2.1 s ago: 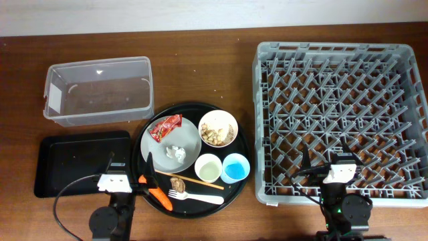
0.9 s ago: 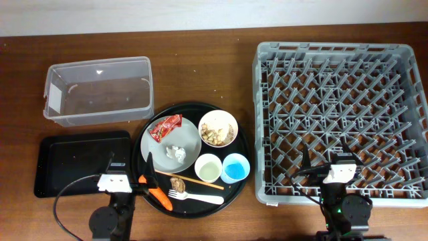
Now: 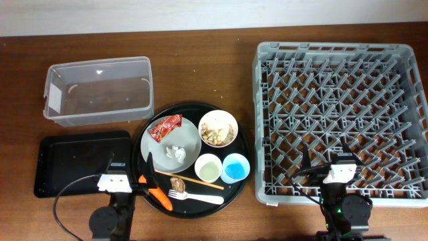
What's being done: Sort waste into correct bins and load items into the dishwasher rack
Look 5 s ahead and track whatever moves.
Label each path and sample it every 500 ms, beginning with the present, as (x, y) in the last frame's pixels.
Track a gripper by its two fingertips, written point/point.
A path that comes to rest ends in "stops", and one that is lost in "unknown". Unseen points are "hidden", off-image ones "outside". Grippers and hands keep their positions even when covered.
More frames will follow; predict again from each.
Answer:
crumpled white tissue: (176, 154) (176, 154) (176, 154) (176, 154) (176, 154) (164, 108) (129, 104) hidden (124, 106) hidden (124, 106)
red wrapper: (165, 127) (165, 127) (165, 127) (165, 127) (165, 127) (165, 127) (165, 127) (165, 127) (170, 127) (159, 92) (133, 89)
robot's left gripper: (113, 153)/(149, 154) (116, 154)/(151, 156) (119, 149)/(154, 152) (136, 142)/(167, 141) (171, 155)/(184, 155) (165, 121)/(165, 121) (109, 86)/(139, 82) (156, 115)/(182, 119) (163, 128)/(168, 129) (143, 91)/(143, 91) (103, 91)/(136, 86)
robot's right gripper: (306, 145)/(343, 144) (303, 146)/(338, 146) (304, 156)/(338, 156) (299, 155)/(332, 158) (297, 157)/(330, 161) stops

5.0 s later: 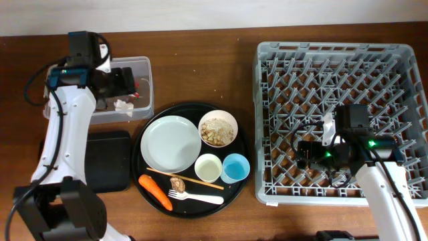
white cup: (208, 168) (208, 168) (207, 166) (203, 155) (217, 134) (242, 129) (242, 126) (250, 123) (255, 129) (255, 128) (241, 175)
robot's left gripper: (98, 88)/(131, 83) (174, 147)/(197, 150) (195, 170)/(202, 171) (185, 155)/(185, 155) (213, 134)/(213, 134) (234, 120)/(234, 120) (232, 119)/(232, 119) (239, 114)/(239, 114) (247, 122)/(247, 122) (247, 121)/(247, 121) (245, 115)/(248, 121)
robot's right gripper: (297, 158)/(330, 162) (297, 158)/(330, 162) (297, 158)/(330, 162) (297, 158)/(330, 162) (272, 150)/(296, 146) (263, 144)/(265, 124) (266, 148)/(262, 127) (264, 146)/(264, 126) (263, 144)/(264, 124) (264, 141)/(264, 125) (264, 140)/(264, 127)

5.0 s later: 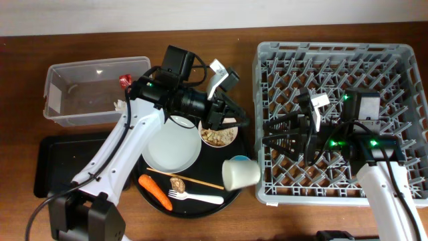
white cup: (241, 175) (245, 198) (245, 207) stops
blue cup: (239, 169) (213, 173) (197, 171) (197, 171) (198, 171) (195, 166) (183, 176) (231, 118) (242, 124) (251, 128) (251, 128)
robot's left gripper: (245, 115)/(248, 121) (223, 133)/(232, 139) (216, 137)/(226, 143) (193, 160)/(208, 163) (186, 178)/(201, 177) (191, 173)/(202, 170) (196, 171)/(196, 171) (236, 121)/(236, 121) (248, 130)/(248, 130) (250, 136)/(250, 136) (251, 135)/(251, 135)
robot's right gripper: (264, 140)/(264, 127) (264, 140)/(264, 127) (263, 141)/(265, 128) (263, 146)/(272, 138) (267, 150)/(281, 143) (268, 150)/(281, 143) (268, 150)/(281, 143) (261, 152)/(270, 138) (263, 147)/(264, 128) (265, 145)/(263, 127) (265, 142)/(263, 129)

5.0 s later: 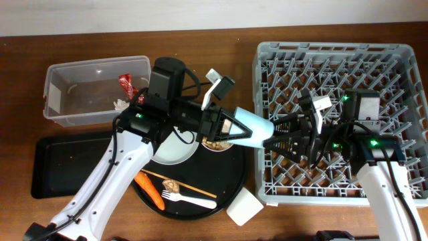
blue cup: (251, 128) (250, 123) (267, 115) (334, 120) (393, 140) (400, 159) (399, 158) (397, 154) (394, 161) (395, 163) hidden
robot's left gripper: (251, 135)/(251, 135) (255, 133)/(256, 139) (220, 123)/(228, 126) (178, 132)/(196, 135) (172, 134)/(191, 137) (172, 134)/(191, 137) (172, 133)/(191, 137) (172, 133)/(191, 137) (172, 134)/(191, 137) (171, 133)/(192, 137) (175, 135)/(195, 139)
robot's right gripper: (265, 142)/(263, 129) (265, 141)/(264, 129) (266, 126)/(273, 119) (348, 119)/(366, 124) (400, 151)/(415, 164) (397, 156)/(411, 168) (394, 150)/(407, 163) (390, 148)/(408, 166) (388, 147)/(410, 169) (337, 127)/(358, 140) (279, 166)/(298, 162)

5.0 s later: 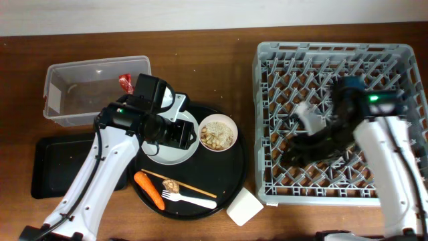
white cup: (245, 207) (245, 207) (245, 207) (244, 208) (239, 214) (234, 218) (227, 221) (221, 224) (215, 226) (217, 215) (226, 186)
robot's right gripper: (282, 163)/(301, 160) (260, 201)/(276, 194) (246, 204)/(264, 198) (243, 211)/(261, 205) (241, 215)/(254, 211) (235, 223)/(245, 218) (235, 223)/(239, 222) (229, 224)/(232, 223) (226, 226)/(227, 226) (229, 224)/(229, 224) (232, 186)/(233, 185)

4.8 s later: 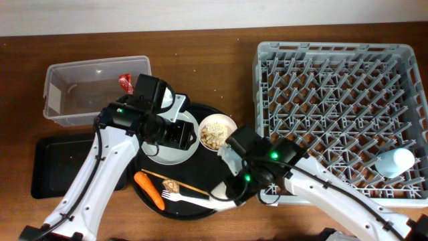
white cup: (225, 196) (227, 171) (218, 167) (221, 166) (225, 165) (222, 165) (222, 164) (224, 158) (242, 133) (245, 125) (244, 120)
robot's left gripper: (174, 135)/(195, 139) (174, 135)/(195, 139) (174, 135)/(195, 139) (180, 137)/(201, 141) (207, 162)/(224, 168) (208, 166)/(222, 170) (213, 164)/(214, 165) (214, 142)/(214, 142) (235, 123)/(235, 123) (237, 117)/(237, 117) (236, 115)/(236, 115)
robot's right gripper: (228, 195)/(229, 195) (229, 174)/(229, 174) (217, 175)/(233, 162) (237, 143)/(257, 134) (303, 132)/(331, 135) (305, 132)/(332, 136) (305, 134)/(333, 137) (295, 134)/(321, 134) (260, 134)/(269, 123) (259, 134)/(264, 122) (256, 133)/(259, 123)

